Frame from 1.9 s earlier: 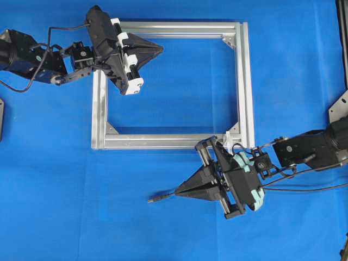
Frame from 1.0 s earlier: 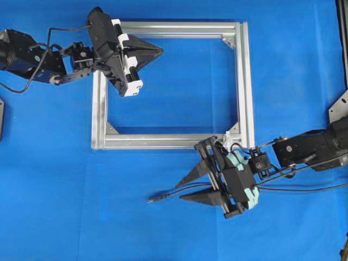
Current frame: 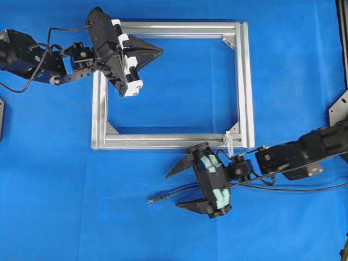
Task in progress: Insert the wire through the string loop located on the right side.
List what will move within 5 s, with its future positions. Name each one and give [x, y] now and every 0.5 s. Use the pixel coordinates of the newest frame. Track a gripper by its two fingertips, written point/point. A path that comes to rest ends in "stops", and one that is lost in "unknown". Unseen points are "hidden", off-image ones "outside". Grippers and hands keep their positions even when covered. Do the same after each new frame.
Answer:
black wire with plug: [247, 187] [247, 187] [247, 187] [247, 186] [247, 185] [247, 184] [247, 184] [247, 184] [247, 184] [256, 178] [272, 168]
robot's right gripper: [176, 208]/[167, 176] [175, 206]/[167, 175] [177, 203]/[170, 177] [174, 191]/[173, 190] [175, 191]/[174, 190] [177, 190]/[177, 189] [177, 190]/[177, 189] [177, 190]/[177, 189] [177, 190]/[177, 189] [193, 185]/[193, 185] [243, 169]/[243, 168]

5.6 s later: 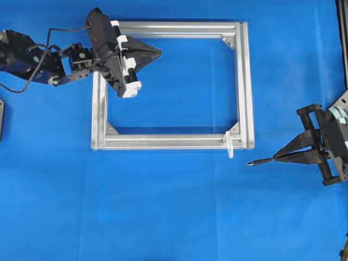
black wire with plug: [294, 156] [293, 148] [293, 140] [293, 140] [293, 140] [293, 140] [292, 140] [286, 144] [278, 147] stops
robot's left gripper: [159, 52]/[160, 54] [159, 52]/[160, 54] [159, 52]/[160, 54] [159, 52]/[160, 54] [159, 52]/[160, 54] [159, 52]/[160, 54] [159, 52]/[160, 54] [159, 52]/[160, 54] [159, 52]/[160, 54] [161, 60]/[162, 62] [164, 113]/[164, 116]
robot's right gripper: [278, 159]/[278, 158] [273, 149]/[273, 148] [272, 143]/[272, 142] [272, 143]/[272, 142] [272, 143]/[272, 142] [272, 143]/[272, 142] [271, 143]/[271, 142] [257, 144]/[257, 143] [231, 147]/[230, 147] stops

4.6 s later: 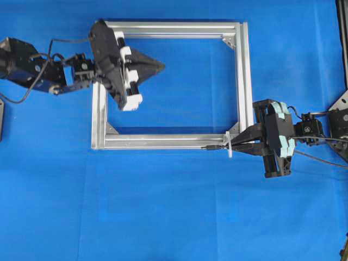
robot's left gripper: [163, 68]/[164, 70] [163, 128]/[163, 130] [163, 149]/[163, 152] [200, 151]/[200, 154] [217, 150]/[217, 155] [219, 134]/[218, 170] [215, 133]/[215, 166] [215, 133]/[215, 166] [215, 138]/[215, 162] [216, 146]/[216, 152] [216, 147]/[216, 152]
robot's right gripper: [229, 147]/[229, 146] [229, 147]/[229, 146] [229, 147]/[229, 146] [229, 147]/[229, 146] [229, 147]/[229, 146] [229, 147]/[229, 146] [229, 147]/[229, 146] [229, 147]/[229, 146] [229, 147]/[229, 146] [229, 147]/[229, 146] [233, 159]/[230, 134]

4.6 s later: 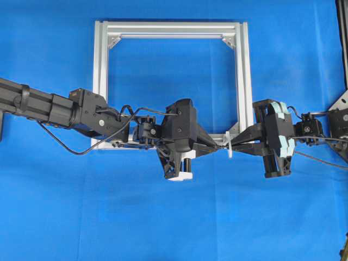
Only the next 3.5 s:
black wire with plug: [276, 148] [276, 148] [272, 149] [251, 152] [234, 150] [218, 148] [213, 146] [218, 146]
robot's left gripper: [216, 146]/[216, 151] [216, 146]/[216, 152] [210, 146]/[210, 152] [165, 139]/[165, 145] [113, 131]/[113, 137] [88, 131]/[87, 137] [85, 132]/[84, 138] [85, 121]/[82, 150]
robot's right gripper: [229, 147]/[229, 146] [234, 164]/[231, 129] [235, 164]/[232, 128] stops

